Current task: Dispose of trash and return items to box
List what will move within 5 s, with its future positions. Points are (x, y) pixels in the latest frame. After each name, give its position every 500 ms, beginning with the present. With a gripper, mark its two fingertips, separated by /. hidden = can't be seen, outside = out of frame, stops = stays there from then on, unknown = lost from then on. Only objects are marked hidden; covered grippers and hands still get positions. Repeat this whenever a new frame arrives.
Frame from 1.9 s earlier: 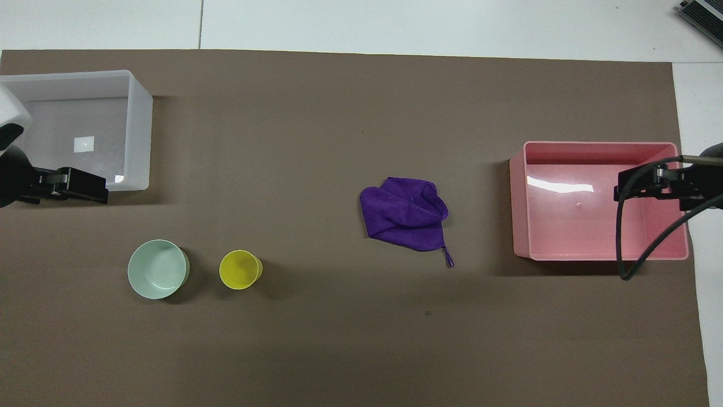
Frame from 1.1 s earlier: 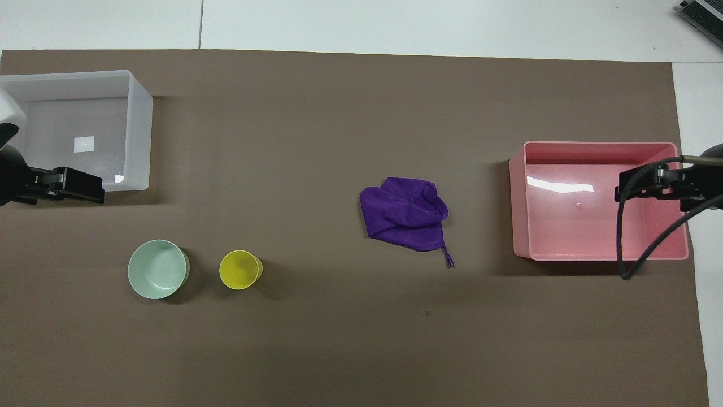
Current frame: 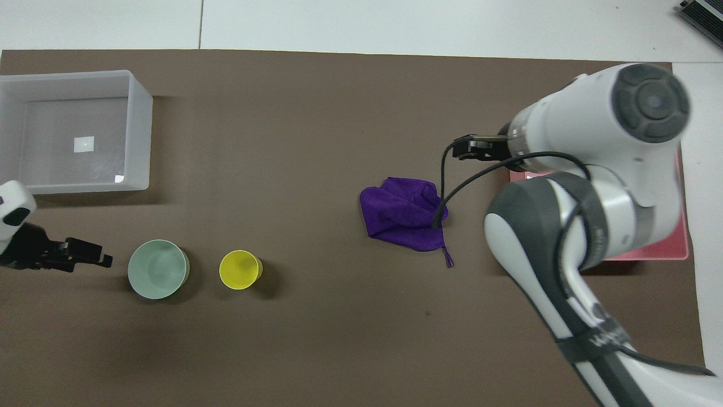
pale green bowl: (158, 269) (158, 269) (156, 274) (84, 218) (53, 156) (63, 131) (70, 141) (75, 136) stops
purple cloth: (404, 214) (404, 214) (404, 214) (408, 212) (427, 203) (512, 191) (632, 196) (609, 210) (579, 219) stops
robot's left gripper: (104, 260)/(68, 265) (154, 273)/(123, 275) (139, 272)/(138, 272) (64, 233)/(63, 233) (28, 156)/(27, 157) (45, 137)/(44, 138) (52, 149)/(51, 150) (51, 145)/(45, 147) (36, 120)/outside (122, 180)/(77, 185) (210, 252)/(168, 249)
robot's right gripper: (511, 158)/(462, 154) (427, 164)/(386, 165) (417, 185)/(383, 188) (403, 189)/(399, 189) (421, 182)/(418, 181) (520, 160)/(518, 159) (647, 171)/(644, 171) (619, 192)/(616, 192) (607, 204)/(583, 201) (585, 191)/(541, 183) (614, 181)/(561, 169)

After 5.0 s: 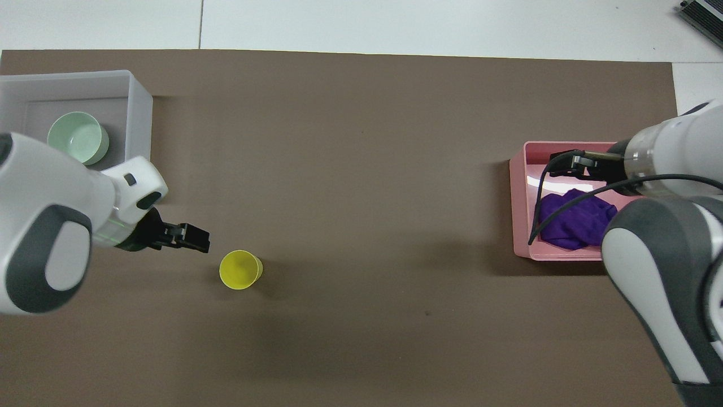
yellow cup: (241, 269) (241, 269) (235, 262) (125, 209) (54, 146) (59, 135) (71, 142) stops
robot's left gripper: (204, 246)/(162, 244) (244, 272)/(216, 270) (224, 261)/(222, 261) (114, 216)/(112, 217) (28, 153)/(26, 153) (43, 139)/(42, 140) (57, 146)/(49, 150) (45, 119)/(3, 135) (39, 135)/outside (83, 156)/(24, 165) (88, 193)/(27, 197)
robot's right gripper: (609, 181)/(556, 170) (679, 193)/(618, 175) outside/(672, 193) (721, 204)/(657, 198) (709, 205)/(647, 200) (686, 203)/(624, 199) (686, 203)/(624, 199) (688, 203)/(626, 199) (690, 202)/(628, 198) stops

